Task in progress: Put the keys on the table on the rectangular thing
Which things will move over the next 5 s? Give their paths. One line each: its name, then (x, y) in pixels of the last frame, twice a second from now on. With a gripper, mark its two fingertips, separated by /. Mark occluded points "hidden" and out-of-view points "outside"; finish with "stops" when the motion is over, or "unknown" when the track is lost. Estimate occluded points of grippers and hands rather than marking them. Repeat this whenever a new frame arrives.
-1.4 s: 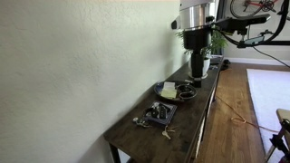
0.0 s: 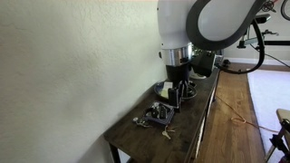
gripper: (184, 97)/(177, 111) (181, 105)/(170, 117) (181, 109)/(166, 119) (179, 115)/(162, 123) (180, 115)/(162, 122) (178, 118)/(159, 122) (177, 122)/(158, 125) (174, 126)/(161, 128) (168, 128)/(165, 128) (167, 128)/(166, 128) (163, 128)/(161, 128)

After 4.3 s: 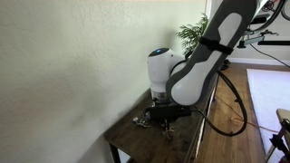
keys with orange tag: (167, 132) (166, 133) (161, 130) (157, 127) (154, 118) (153, 109) (157, 101) (160, 98) (161, 103) (159, 105) (160, 106)
gripper: (167, 128)/(166, 128) (165, 128)/(164, 128) (161, 127)/(159, 127) (155, 123)/(153, 123) (149, 115)/(148, 115) (151, 103)/(150, 103) (156, 93)/(155, 93) (160, 93)/(159, 93) (161, 98)/(160, 98) (161, 100)/(156, 100) (161, 100)/(148, 99)

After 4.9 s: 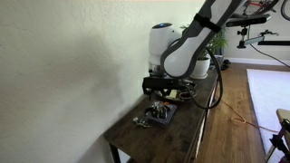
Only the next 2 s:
gripper: (162, 100)/(150, 99) (161, 101)/(143, 100) (157, 106)/(138, 105) (154, 111)/(134, 110) (162, 109)/(139, 112)

